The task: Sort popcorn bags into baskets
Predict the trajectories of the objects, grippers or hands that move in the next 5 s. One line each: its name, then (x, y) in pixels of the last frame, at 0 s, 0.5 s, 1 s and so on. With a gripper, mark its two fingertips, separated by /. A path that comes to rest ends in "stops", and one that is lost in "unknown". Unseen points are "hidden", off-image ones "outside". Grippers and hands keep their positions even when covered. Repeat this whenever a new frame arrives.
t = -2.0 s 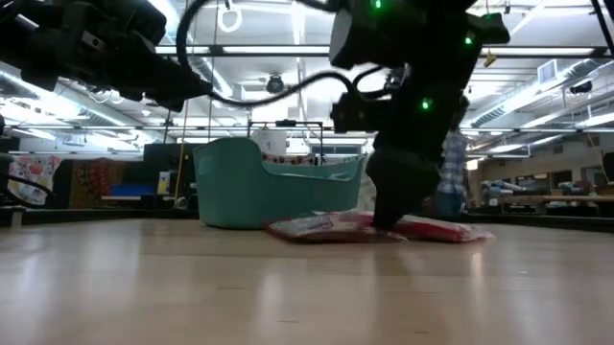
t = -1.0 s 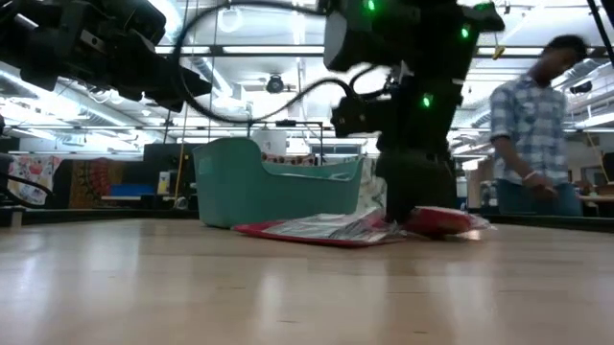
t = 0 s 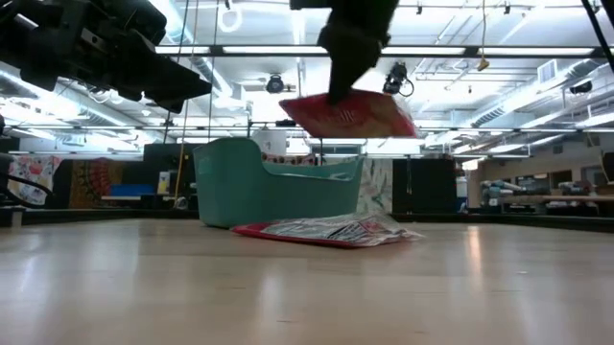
red popcorn bag: (349, 115) (292, 142) (286, 160) (293, 175) stops
red popcorn bag: (327, 231) (327, 231) (327, 231) (327, 231) (327, 231) (327, 231) (318, 231) (306, 231) (295, 232) (284, 232) (278, 201)
robot's left gripper: (211, 87)/(201, 79) (206, 92)/(194, 83) (196, 106)/(183, 99) (197, 105)/(184, 98) (200, 96)/(188, 88) (200, 139)/(187, 133) (230, 180)/(221, 179) (210, 198)/(193, 200) (280, 196)/(266, 209) (269, 246)/(260, 255) (249, 207)/(247, 207)
robot's right gripper: (333, 103)/(334, 103) (286, 124)/(286, 123) (295, 156)/(296, 151) (288, 122)/(291, 114) (302, 152)/(306, 153) (402, 187)/(400, 180) (396, 234)/(397, 225) (337, 202)/(341, 196) (355, 203)/(361, 196) (361, 201)/(368, 194) (375, 198)/(382, 193)

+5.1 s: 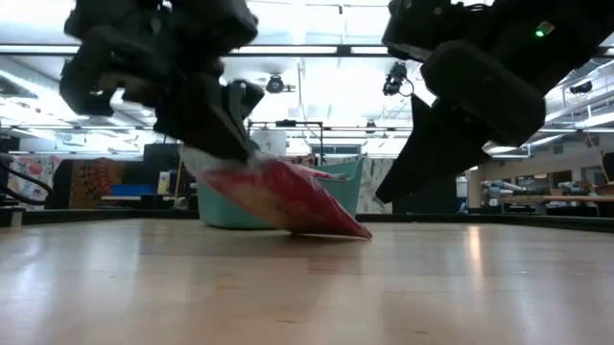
red popcorn bag: (277, 195) (297, 153) (308, 135) (298, 149) (293, 164) (295, 169) stops
robot's left gripper: (254, 172)/(253, 172) (294, 70)/(294, 70) (320, 60)/(320, 60) (296, 118)/(296, 119) (254, 137)/(253, 142) (256, 77)/(253, 74) (210, 33)/(203, 25) (169, 31)/(161, 22) (148, 37)/(138, 28) (148, 51)/(140, 44) (153, 50)/(147, 43)
robot's right gripper: (380, 197)/(387, 193) (384, 189)/(391, 185) (382, 187)/(389, 183) (380, 185)/(388, 180) (378, 179)/(385, 174) (413, 180)/(417, 178) (420, 103)/(424, 108) (435, 71)/(439, 77) (454, 94)/(455, 102) (467, 119)/(467, 127) (465, 118)/(466, 126)

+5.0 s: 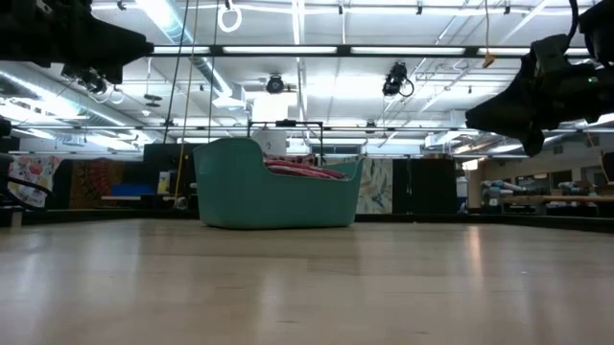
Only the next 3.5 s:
robot's left gripper: (153, 50)/(147, 43) (152, 20)/(147, 16) stops

